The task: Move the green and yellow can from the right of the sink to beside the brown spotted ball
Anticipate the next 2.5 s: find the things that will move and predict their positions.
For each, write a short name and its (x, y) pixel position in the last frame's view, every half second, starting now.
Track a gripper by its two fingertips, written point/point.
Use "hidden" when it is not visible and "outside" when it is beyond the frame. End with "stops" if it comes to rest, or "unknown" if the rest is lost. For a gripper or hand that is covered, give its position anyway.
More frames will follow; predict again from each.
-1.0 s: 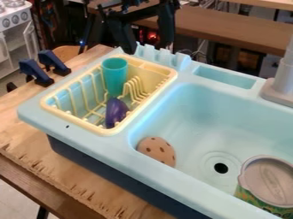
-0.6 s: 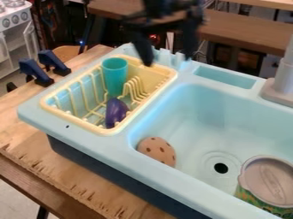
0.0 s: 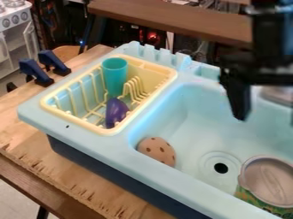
green and yellow can: (267, 196) (267, 196) (266, 196) (238, 180) (214, 165) (204, 160)
black robot gripper: (241, 120)/(291, 127) (269, 177)/(291, 190) (270, 189)/(291, 202) (233, 173)/(280, 186) (199, 154)/(248, 167) (189, 142)/(236, 157)

